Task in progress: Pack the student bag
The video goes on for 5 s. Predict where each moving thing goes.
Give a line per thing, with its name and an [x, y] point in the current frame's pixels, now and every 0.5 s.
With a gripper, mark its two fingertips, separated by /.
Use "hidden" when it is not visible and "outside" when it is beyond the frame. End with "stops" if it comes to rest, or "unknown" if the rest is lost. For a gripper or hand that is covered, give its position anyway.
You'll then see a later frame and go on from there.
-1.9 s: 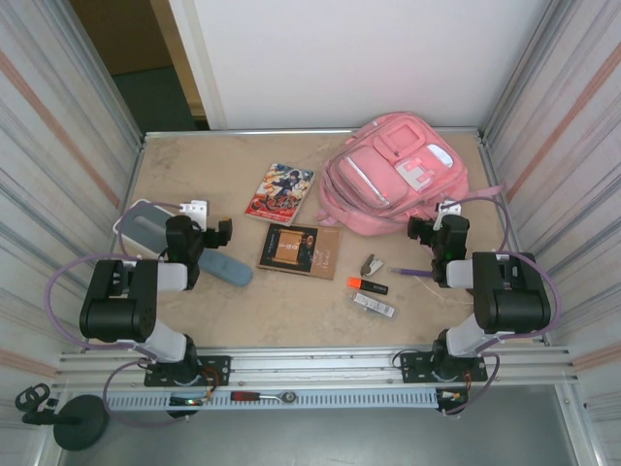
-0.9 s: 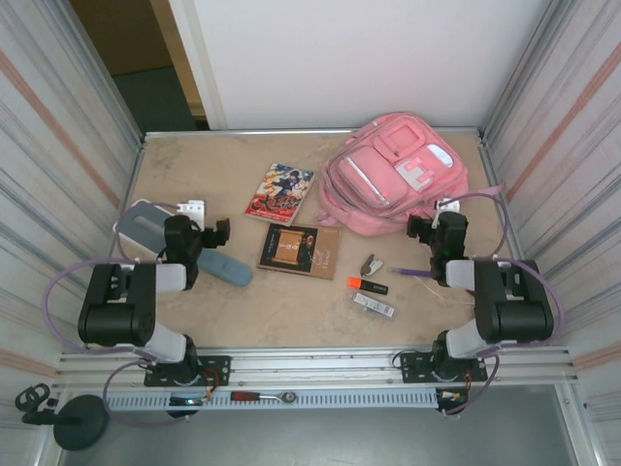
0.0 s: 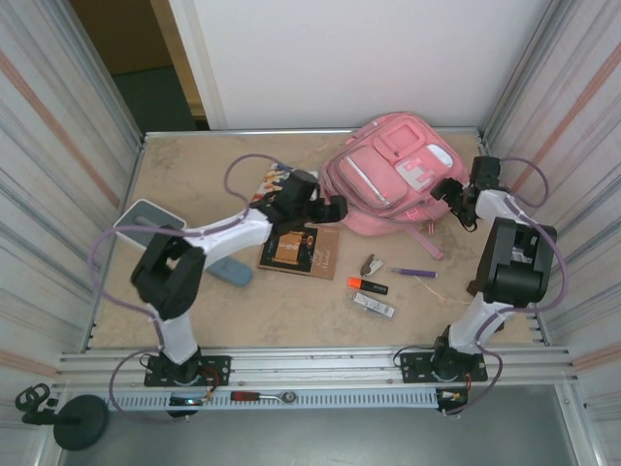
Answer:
pink backpack: [393, 174] [400, 171] [405, 169] [375, 173] [371, 175] [368, 177] [362, 177] [356, 176] stops
robot's left gripper: [312, 208]/[342, 206] [340, 208]/[361, 205] [349, 198]/[352, 198] [311, 177]/[313, 177] [302, 181]/[304, 181] [301, 183]/[302, 183] [276, 196]/[291, 197] [342, 244]/[348, 249] [355, 228]/[359, 231] [356, 222]/[360, 226] [355, 221]/[361, 226]
robot's right gripper: [436, 194]/[457, 212] [430, 206]/[436, 213] [430, 199]/[431, 201] [390, 208]/[392, 210] [386, 218]/[395, 230] [393, 217]/[398, 226] [391, 212]/[391, 213] [380, 207]/[380, 208] stops

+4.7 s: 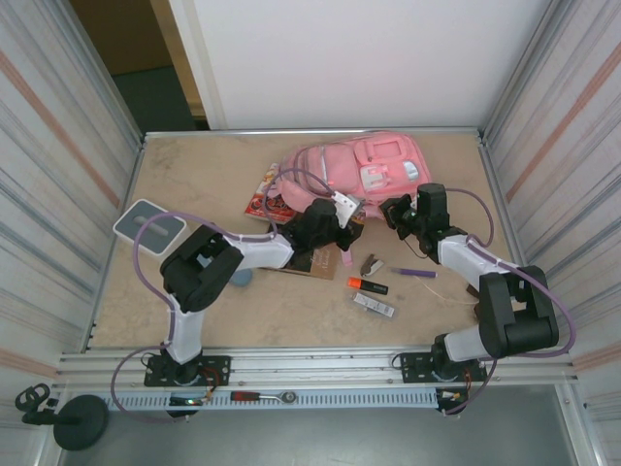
robot's left gripper: [358, 221]/[362, 224] [344, 230]/[351, 236] [349, 221]/[354, 226] [354, 225]/[361, 230] [356, 223]/[360, 226] [357, 219]/[364, 223] [357, 221]/[357, 222] [326, 213]/[327, 214] [333, 218]/[334, 219] stops
robot's right gripper: [380, 206]/[380, 207] [378, 209]/[378, 210] [377, 210]/[377, 211] [377, 211]/[377, 211] [377, 211]/[377, 212] [377, 211]/[377, 211] [378, 211]/[379, 212] [390, 208]/[391, 208] [399, 196]/[408, 204] [368, 221]/[386, 216] [353, 230]/[365, 214]

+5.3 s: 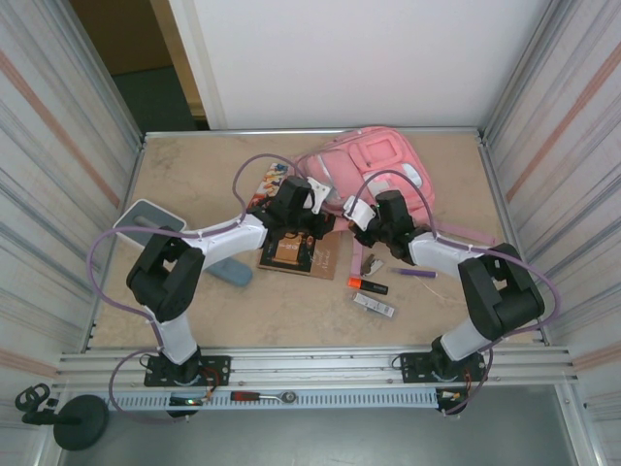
pink backpack: [365, 179] [369, 181] [366, 187] [366, 190] [361, 192] [362, 194] [368, 197] [370, 202] [373, 205] [381, 205] [385, 205]
robot's left gripper: [334, 221]/[335, 221] [306, 210]/[307, 210] [305, 214]/[305, 214] [309, 217]/[310, 217] [294, 209]/[295, 209] [307, 217]/[308, 217] [302, 211]/[302, 211] [304, 210]/[304, 211] [310, 213]/[310, 213] [289, 195]/[290, 195] [302, 204]/[311, 210]
robot's right gripper: [353, 221]/[354, 218] [366, 218]/[366, 218] [346, 227]/[356, 211] [325, 217]/[325, 217] [354, 219]/[356, 217] [322, 230]/[331, 212] [341, 220]/[341, 219] [336, 228]/[349, 212] [334, 215]/[335, 214] [357, 215]/[358, 215] [358, 212]/[358, 211]

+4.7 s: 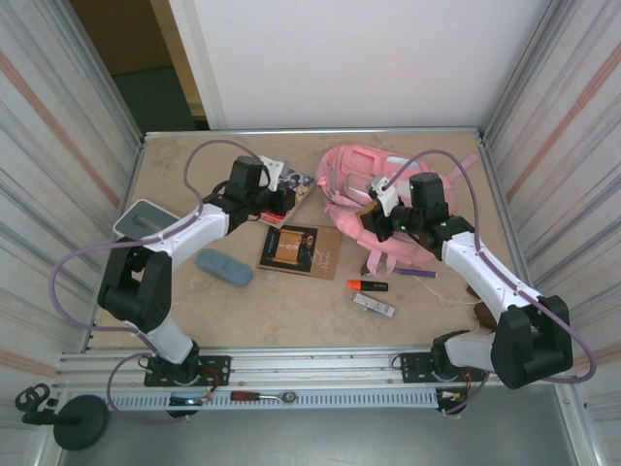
pink backpack: [385, 205] [385, 205] [384, 206] [385, 206] [385, 206] [384, 204] [380, 198] [379, 196] stops
robot's left gripper: [295, 197]/[296, 197] [315, 208]/[324, 217] [327, 207]/[333, 213] [329, 208]/[331, 209] [316, 199]/[317, 200] [313, 187]/[316, 188] [268, 200]/[284, 203] [256, 222]/[276, 223] [258, 227]/[278, 228] stops
robot's right gripper: [358, 214]/[359, 213] [357, 212]/[358, 211] [355, 214]/[356, 214] [356, 214]/[356, 214] [358, 214]/[358, 213] [358, 211]/[358, 210] [334, 209]/[339, 205] [344, 220]/[356, 210] [343, 216]/[356, 207] [345, 221]/[360, 207] [357, 195]/[357, 195]

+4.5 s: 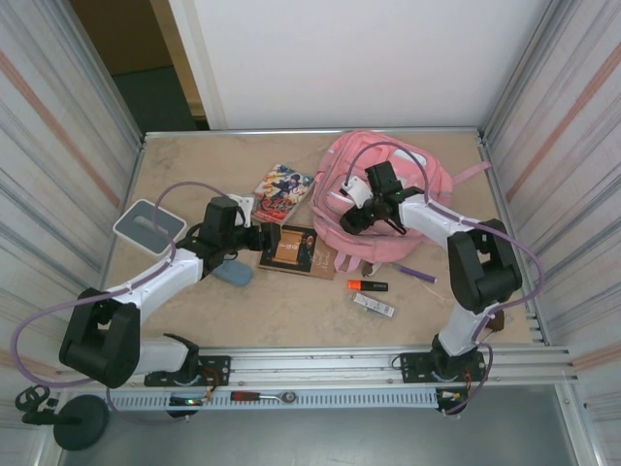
pink backpack: [379, 196] [378, 193] [376, 190] [381, 180] [386, 172] stops
robot's left gripper: [260, 229]/[280, 231] [258, 229]/[280, 231] [251, 233]/[276, 236] [249, 243]/[274, 244] [254, 243]/[278, 242] [269, 247]/[285, 246] [267, 254]/[281, 254] [249, 240]/[272, 236] [258, 266]/[280, 259] [262, 250]/[280, 248] [270, 250]/[280, 249]
robot's right gripper: [345, 221]/[360, 207] [356, 196]/[357, 196] [377, 151]/[377, 150] [358, 164]/[364, 158] [327, 226]/[345, 222] [323, 248]/[341, 249] [336, 246]/[337, 247] [333, 230]/[333, 230] [332, 221]/[337, 224] [326, 249]/[344, 253] [335, 246]/[335, 246]

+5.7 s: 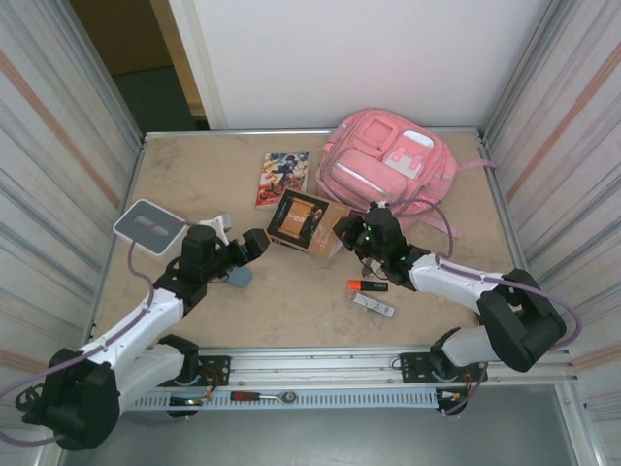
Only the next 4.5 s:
brown and black book: [308, 224] [301, 219] [302, 219] [300, 210] [302, 209] [314, 214] [323, 201] [332, 189] [334, 177] [330, 176]
robot's left gripper: [249, 247]/[269, 237] [281, 255]/[298, 241] [291, 239]/[298, 232] [290, 220]/[293, 219] [288, 223]/[290, 225] [294, 229]/[294, 233] [294, 211]/[295, 214] [286, 197]/[295, 202] [304, 208]/[313, 202] [306, 196]/[308, 196]
robot's right gripper: [335, 225]/[335, 225] [323, 223]/[323, 224] [326, 226]/[326, 226] [332, 231]/[337, 238] [336, 215]/[355, 210] [321, 226]/[326, 212] [332, 209]/[332, 205] [345, 191]/[347, 192] [342, 177]/[343, 178] [346, 178]/[348, 180]

